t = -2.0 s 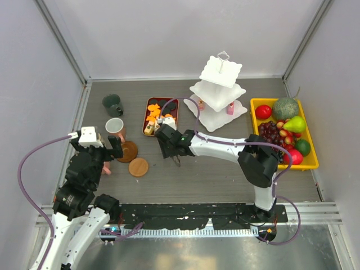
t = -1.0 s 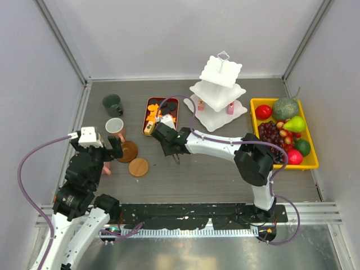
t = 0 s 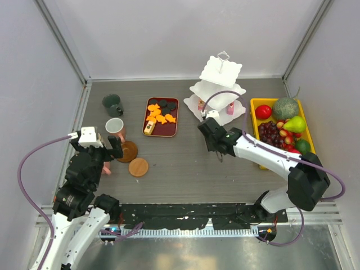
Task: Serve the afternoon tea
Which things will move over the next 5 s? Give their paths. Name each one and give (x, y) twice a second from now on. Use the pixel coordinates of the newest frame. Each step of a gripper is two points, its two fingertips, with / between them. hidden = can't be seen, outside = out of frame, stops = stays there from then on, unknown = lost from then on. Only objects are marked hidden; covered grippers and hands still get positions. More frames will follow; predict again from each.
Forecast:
metal tongs: (211, 138) (225, 133) (225, 132) (224, 133) (225, 132) (220, 133) (211, 138) (179, 141) (165, 145) (161, 146) (167, 144)
robot's right gripper: (212, 144)/(217, 143) (222, 139)/(228, 138) (223, 139)/(228, 139) (222, 137)/(228, 137) (221, 138)/(229, 138) (224, 137)/(233, 137) (216, 147)/(226, 145) (176, 148)/(185, 144) (156, 153)/(165, 149) (160, 155)/(169, 150) (170, 151)/(179, 147)

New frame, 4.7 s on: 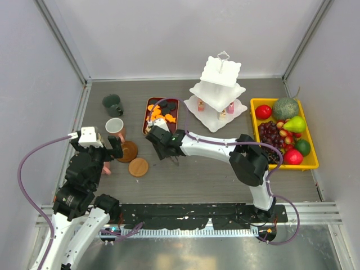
metal tongs: (163, 146) (170, 142) (172, 144) (170, 142) (166, 140) (167, 142) (180, 140) (202, 135) (210, 134) (216, 134) (215, 132)
yellow cake slice: (149, 128) (155, 126) (155, 127) (155, 126) hidden hidden hidden (188, 114) hidden hidden (209, 114)
robot's right gripper: (163, 153)/(172, 149) (172, 149)/(181, 145) (174, 153)/(183, 148) (170, 148)/(179, 143) (167, 148)/(175, 143) (169, 149)/(174, 146) (177, 144)/(182, 141) (210, 146)/(216, 145) (217, 139)/(222, 139) (216, 140)/(221, 140) (214, 138)/(219, 138)

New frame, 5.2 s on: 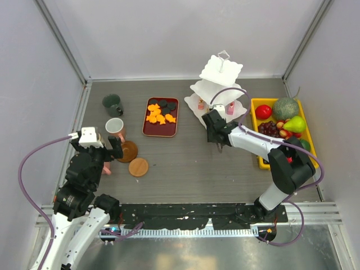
metal tongs: (214, 132) (214, 132) (213, 138) (209, 140) (192, 129) (182, 128) (181, 131) (180, 133) (177, 133) (177, 133) (180, 130)
orange fish-shaped cookie: (170, 118) (170, 118) (170, 118) (170, 118) (170, 118) (170, 118) (169, 120) (168, 124) (165, 123) hidden hidden
robot's right gripper: (212, 137)/(219, 137) (211, 138)/(220, 137) (211, 146)/(221, 144) (207, 148)/(216, 144) (188, 135)/(195, 131) (182, 136)/(189, 131) (183, 142)/(190, 137) (184, 142)/(191, 137) (180, 143)/(187, 138) (181, 143)/(187, 138) (181, 140)/(187, 136)

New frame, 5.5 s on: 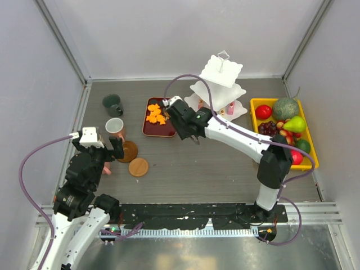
metal tongs: (182, 127) (202, 109) (212, 102) (213, 101) (212, 103) (212, 105) (213, 108) (204, 118) (185, 128) (177, 132) (177, 134)
orange fish-shaped cookie: (168, 114) (190, 91) (201, 86) hidden hidden hidden (209, 85) stops
robot's right gripper: (184, 133)/(190, 129) (205, 113)/(212, 110) (212, 109)/(219, 106) (213, 105)/(220, 103) (213, 107)/(221, 105) (212, 111)/(222, 108) (212, 112)/(223, 110) (202, 126)/(212, 121) (183, 139)/(191, 133) (174, 138)/(182, 132) (175, 141)/(181, 136)

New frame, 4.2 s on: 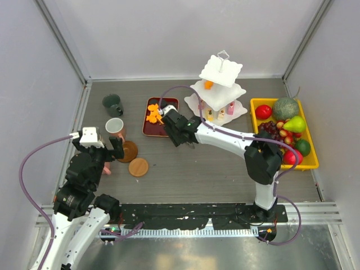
metal tongs: (177, 131) (177, 133) (177, 135) (177, 134) (175, 131) (172, 130) (172, 131) (173, 130) (177, 125) (192, 119) (222, 116)
orange fish-shaped cookie: (161, 119) hidden hidden (161, 123) (161, 123) hidden hidden hidden hidden (179, 102) (212, 97)
robot's right gripper: (178, 140)/(186, 134) (174, 139)/(181, 134) (176, 141)/(181, 137) (181, 142)/(187, 138) (177, 141)/(185, 135) (173, 140)/(182, 134) (174, 141)/(181, 135) (176, 140)/(182, 135) (176, 135)/(183, 130) (192, 123)/(200, 119) (227, 124)/(236, 122)

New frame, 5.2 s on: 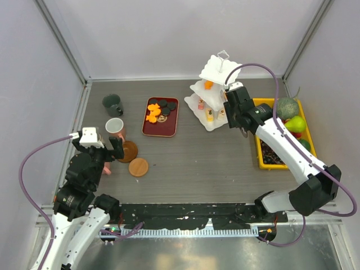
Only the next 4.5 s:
metal tongs: (235, 114) (236, 106) (236, 104) (236, 104) (240, 108) (235, 117) (212, 131) (180, 135) (166, 133) (161, 132)
orange fish-shaped cookie: (226, 96) hidden hidden hidden hidden (232, 88) stops
robot's right gripper: (234, 122)/(242, 119) (234, 114)/(243, 111) (233, 109)/(243, 106) (233, 112)/(243, 109) (237, 112)/(246, 110) (238, 124)/(248, 122) (210, 140)/(219, 137) (179, 142)/(186, 137) (167, 142)/(174, 136) (164, 142)/(172, 136)

